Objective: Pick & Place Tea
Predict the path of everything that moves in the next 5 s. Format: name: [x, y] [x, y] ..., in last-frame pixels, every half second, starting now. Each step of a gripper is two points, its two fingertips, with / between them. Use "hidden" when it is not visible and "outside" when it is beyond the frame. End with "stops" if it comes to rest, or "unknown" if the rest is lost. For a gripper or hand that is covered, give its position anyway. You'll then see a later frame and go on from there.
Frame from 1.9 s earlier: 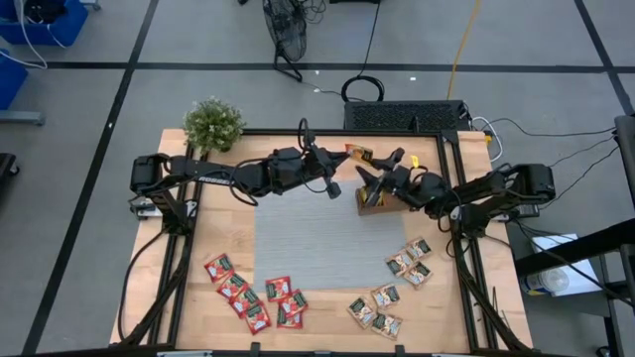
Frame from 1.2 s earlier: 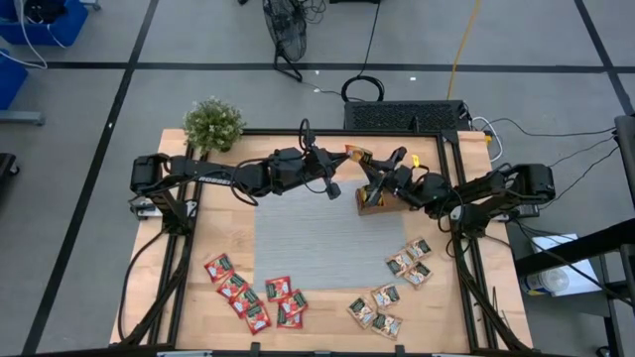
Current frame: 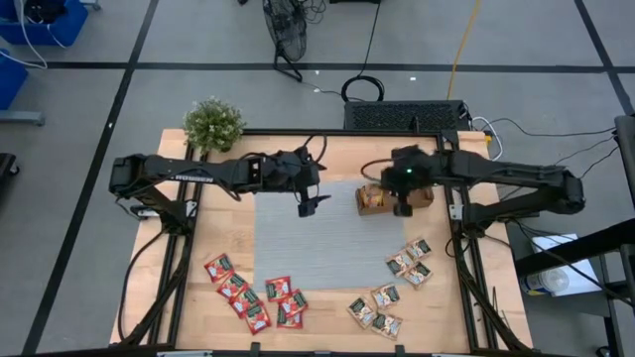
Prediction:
robot's right gripper: [378, 189]/[378, 188] [375, 196]/[375, 196] [371, 199]/[371, 199] [371, 193]/[371, 190] [371, 195]/[372, 185] [403, 228]/[406, 219] [413, 250]/[417, 244] [414, 258]/[419, 252] [417, 256]/[419, 254] [418, 240]/[418, 240] [413, 197]/[414, 196]

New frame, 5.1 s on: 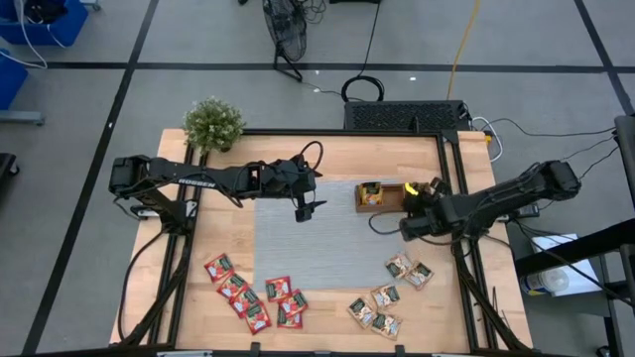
yellow tea packet: [371, 192] [372, 192] [374, 192] [374, 190] [373, 187] [372, 183] stops
robot's right gripper: [413, 197]/[413, 196] [412, 188]/[413, 187] [414, 192]/[416, 189] [408, 198]/[418, 188] [408, 203]/[416, 194] [409, 202]/[415, 195] [409, 197]/[411, 195] [410, 191]/[411, 190] [408, 198]/[410, 197] [400, 198]/[403, 196] [400, 195]/[400, 195]

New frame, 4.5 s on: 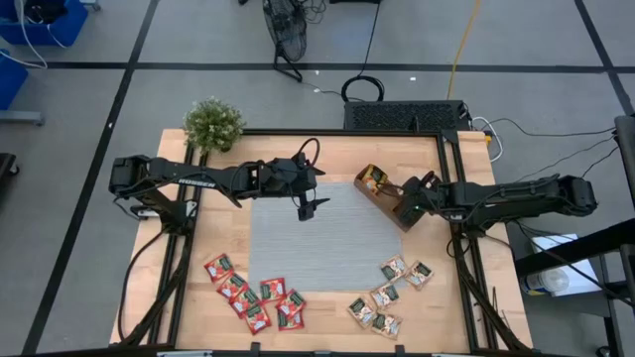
robot's right gripper: [400, 198]/[403, 196] [400, 195]/[400, 195] [401, 199]/[401, 199] [409, 213]/[409, 213] [413, 221]/[413, 221] [423, 223]/[423, 223] [412, 218]/[412, 218] [415, 216]/[415, 216] [413, 220]/[413, 220] [414, 220]/[415, 219] [413, 221]/[420, 215]

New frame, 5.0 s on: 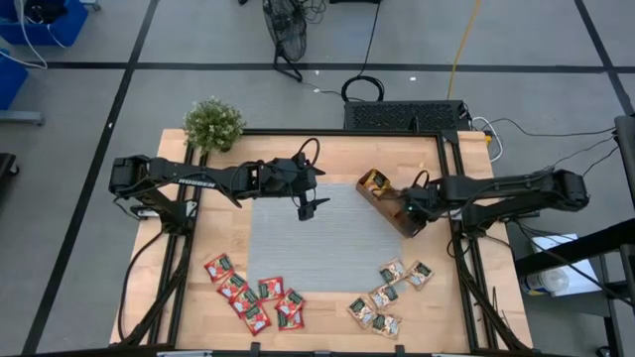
robot's right gripper: [413, 221]/[420, 215] [424, 207]/[431, 202] [401, 218]/[406, 212] [391, 216]/[391, 216] [404, 222]/[404, 222] [403, 225]/[403, 225] [410, 218]/[410, 218] [406, 213]/[406, 213] [366, 275]/[366, 274] [362, 301]/[358, 287] [410, 259]/[414, 250]

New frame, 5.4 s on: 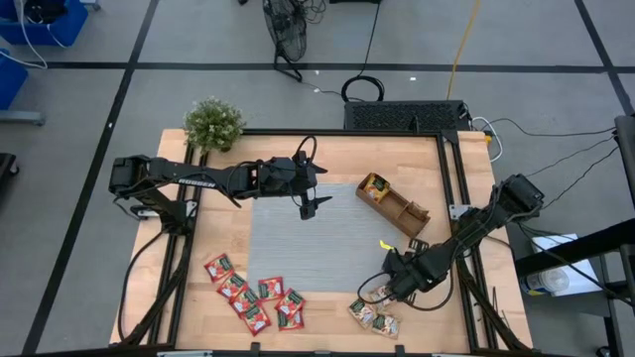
beige tea packet: [416, 213] [416, 213] [416, 213] [416, 213] [415, 216] [414, 222] [412, 228] [412, 229] [412, 229] hidden hidden
beige tea packet: hidden [381, 260] [380, 265] [379, 266] [377, 269] [374, 273] [372, 277] stops
robot's right gripper: [403, 277]/[405, 269] [382, 271]/[383, 261] [387, 272]/[385, 263] [370, 274]/[367, 265] [379, 251]/[378, 243] [385, 261]/[383, 254] [372, 293]/[370, 286] [376, 292]/[374, 285] [384, 254]/[385, 248] [404, 243]/[404, 243] [402, 237]/[402, 237]

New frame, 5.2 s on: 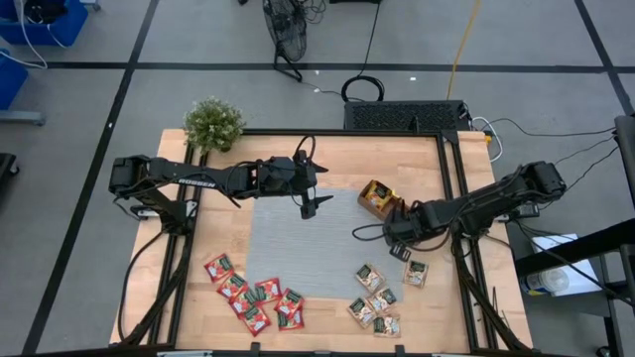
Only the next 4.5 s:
robot's right gripper: [401, 234]/[401, 234] [401, 228]/[401, 228] [406, 227]/[406, 227] [415, 219]/[415, 219] [420, 207]/[420, 207] [420, 203]/[420, 203] [358, 266]/[358, 266] [372, 284]/[365, 270] [376, 291]/[370, 279] [377, 287]/[373, 277]

